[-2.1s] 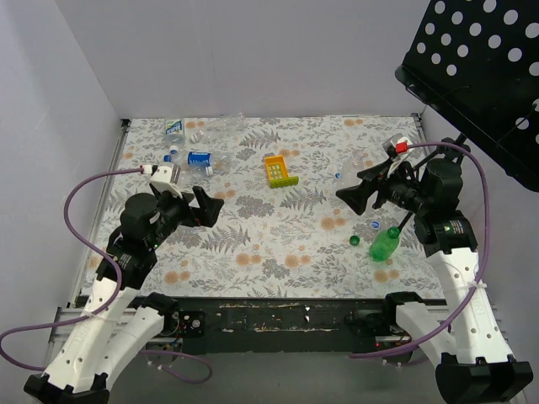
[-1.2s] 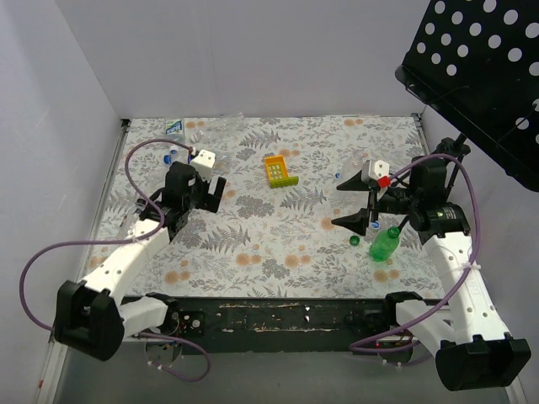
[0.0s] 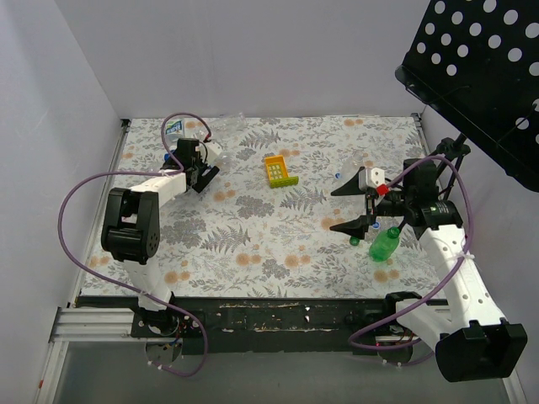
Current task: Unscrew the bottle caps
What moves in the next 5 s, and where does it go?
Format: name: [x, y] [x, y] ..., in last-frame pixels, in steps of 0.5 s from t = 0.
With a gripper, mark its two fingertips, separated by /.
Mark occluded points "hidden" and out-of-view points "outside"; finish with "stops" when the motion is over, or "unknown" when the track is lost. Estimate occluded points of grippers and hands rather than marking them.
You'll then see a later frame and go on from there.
clear bottle with white cap: [189, 183] [189, 183] [190, 193] [211, 213] [236, 231] [253, 242] [257, 244] [255, 247] [250, 254] stops
robot's left gripper: [175, 164]/[196, 182] [181, 164]/[199, 182] [193, 181]/[209, 189] [212, 186]/[228, 193] [259, 213]/[269, 228] [275, 222]/[285, 239] [277, 222]/[287, 239] [278, 225]/[287, 242] [275, 236]/[280, 255] [267, 231]/[276, 248] [270, 231]/[279, 248]
robot's right gripper: [329, 226]/[331, 194] [329, 227]/[330, 195] [329, 227]/[330, 195] [328, 224]/[330, 193] [311, 228]/[310, 201] [291, 222]/[296, 206] [288, 225]/[292, 213] [291, 229]/[291, 222] [292, 243]/[288, 233] [295, 227]/[299, 211] [283, 230]/[289, 221]

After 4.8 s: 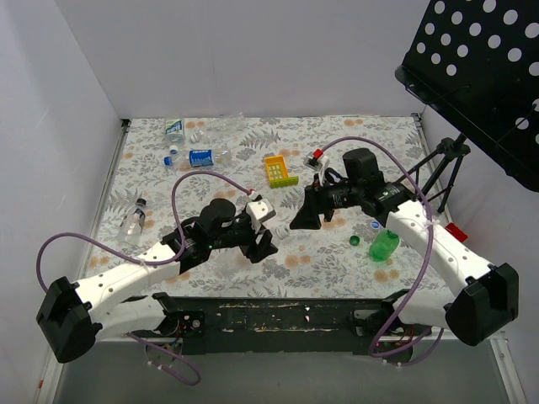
clear bottle with white cap: [248, 250] [250, 250] [251, 255] [255, 260] [253, 259] [252, 255] [252, 252] [252, 251] [254, 251] [256, 252] [257, 262]
robot's left gripper: [268, 232]/[278, 249] [271, 230]/[281, 247] [274, 236]/[282, 253] [276, 248]/[282, 265] [274, 238]/[282, 255] [270, 236]/[280, 253] [269, 234]/[279, 249] [274, 230]/[284, 245] [275, 231]/[285, 246] [275, 233]/[285, 248] [280, 249]/[285, 266]
robot's right gripper: [289, 226]/[296, 215] [282, 231]/[286, 226] [287, 238]/[286, 234] [288, 250]/[284, 244] [295, 242]/[290, 226] [303, 235]/[302, 212] [296, 227]/[299, 214] [287, 235]/[290, 226] [286, 233]/[289, 226] [288, 230]/[288, 229] [292, 248]/[289, 243]

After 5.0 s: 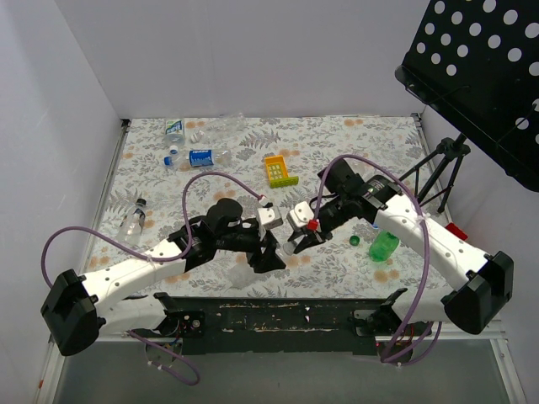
clear bottle with white cap: [257, 263] [256, 261] [254, 257] [252, 255] [252, 252] [252, 250] [252, 250] [249, 252] [245, 256] stops
robot's left gripper: [280, 249]/[285, 266] [278, 246]/[284, 263] [274, 240]/[281, 257] [273, 237]/[281, 253] [272, 231]/[281, 248] [273, 230]/[282, 246] [271, 229]/[282, 244] [271, 230]/[280, 246] [269, 236]/[276, 254] stops
robot's right gripper: [292, 248]/[289, 243] [294, 247]/[288, 230] [299, 242]/[296, 223] [296, 230]/[295, 215] [289, 221]/[292, 211] [285, 219]/[291, 211] [280, 228]/[284, 221] [283, 231]/[282, 226] [280, 240]/[277, 233] [288, 242]/[283, 223] [294, 235]/[291, 214]

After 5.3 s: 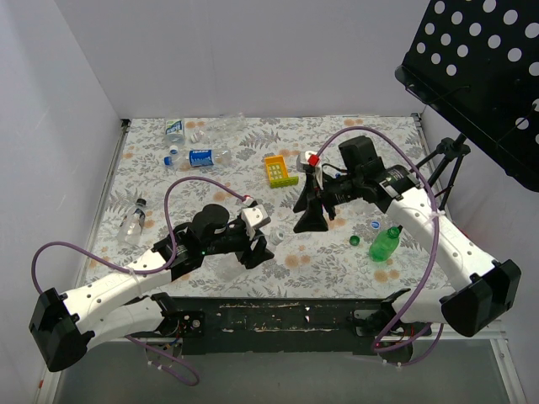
robot's right gripper: [293, 229]/[293, 211] [285, 225]/[291, 215] [279, 236]/[284, 229] [278, 237]/[281, 232] [284, 241]/[283, 233] [289, 243]/[283, 233] [288, 242]/[283, 231] [293, 236]/[288, 214] [298, 226]/[297, 200] [291, 222]/[293, 203] [287, 218]/[292, 205]

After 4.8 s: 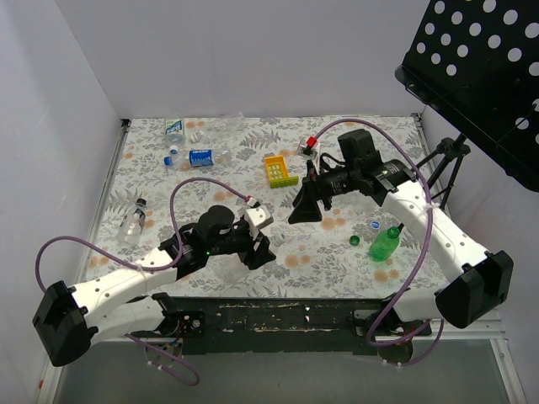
robot's right gripper: [288, 220]/[292, 205] [281, 221]/[288, 209] [277, 233]/[284, 223] [278, 236]/[281, 231] [285, 249]/[280, 239] [285, 248]/[281, 238] [296, 243]/[291, 218] [291, 232]/[293, 214] [281, 233]/[288, 223] [280, 235]/[283, 231] [283, 241]/[282, 234]

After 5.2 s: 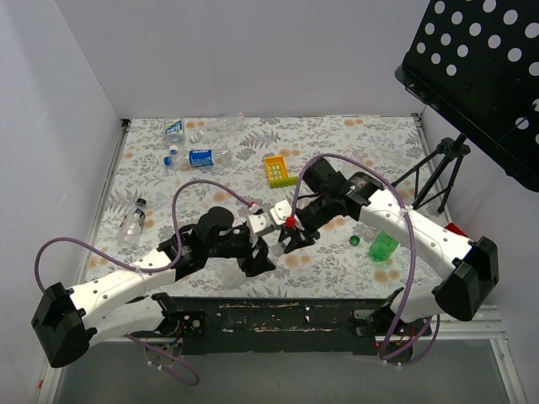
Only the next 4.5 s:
robot's right gripper: [283, 251]/[279, 242] [282, 250]/[277, 241] [290, 245]/[284, 223] [292, 244]/[291, 225] [284, 243]/[288, 231] [278, 246]/[283, 237] [279, 243]/[279, 242] [282, 247]/[278, 242] [284, 252]/[281, 246] [286, 239]/[286, 224]

